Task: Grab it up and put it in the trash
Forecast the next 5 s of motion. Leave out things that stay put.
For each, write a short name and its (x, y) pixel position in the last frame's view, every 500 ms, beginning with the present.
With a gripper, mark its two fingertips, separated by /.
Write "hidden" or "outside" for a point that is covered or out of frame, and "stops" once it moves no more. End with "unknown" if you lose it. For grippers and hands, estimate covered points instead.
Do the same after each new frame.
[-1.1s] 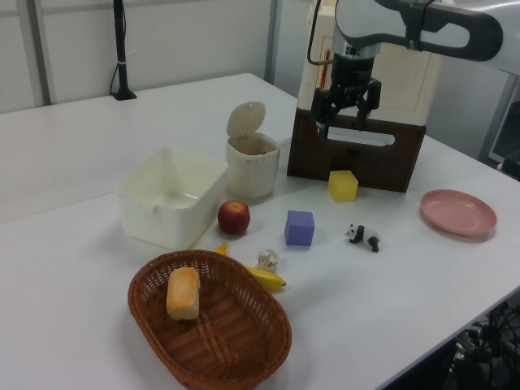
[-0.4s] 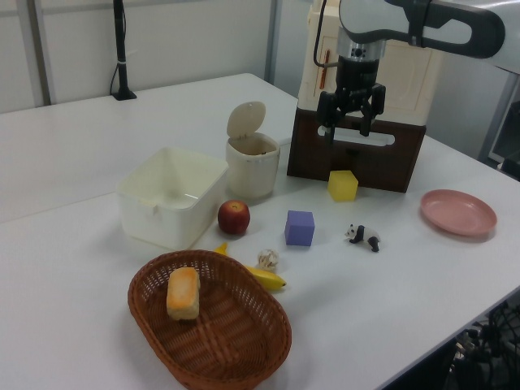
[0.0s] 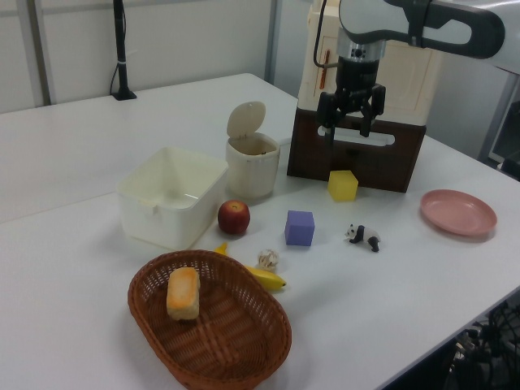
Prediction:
crumpled paper ball: (268, 260) (268, 260) (268, 260) (268, 260) (268, 260) (268, 260) (268, 260) (268, 260) (272, 260) (276, 256) (273, 230)
gripper: (363, 136)/(329, 144) (353, 155)/(318, 161) (344, 178)/(306, 181) (323, 215)/(283, 211) (306, 239)/(267, 236) (304, 241)/(266, 240) (296, 249)/(258, 251) (292, 251)/(254, 255) (291, 251)/(258, 256) (279, 256)/(271, 257) (273, 230)/(265, 231)

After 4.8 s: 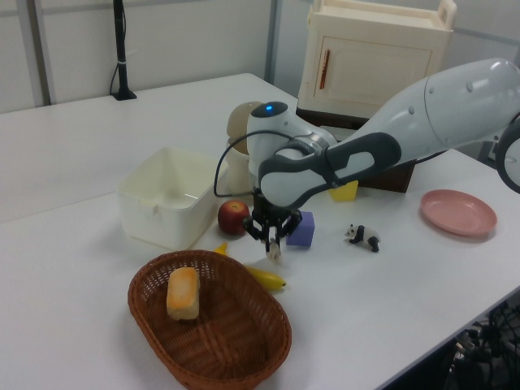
crumpled paper ball: (274, 250) (272, 185) (280, 132) (281, 123) (269, 130) hidden hidden hidden hidden hidden hidden
gripper: (276, 247)/(268, 248) (272, 180)/(264, 179) (283, 122)/(277, 121) (287, 120)/(282, 120) (267, 123)/(263, 123) (270, 133)/(258, 133) (281, 133)/(250, 136) (284, 120)/(253, 123) (321, 119)/(287, 125) (355, 130)/(318, 136) (374, 135)/(339, 140)

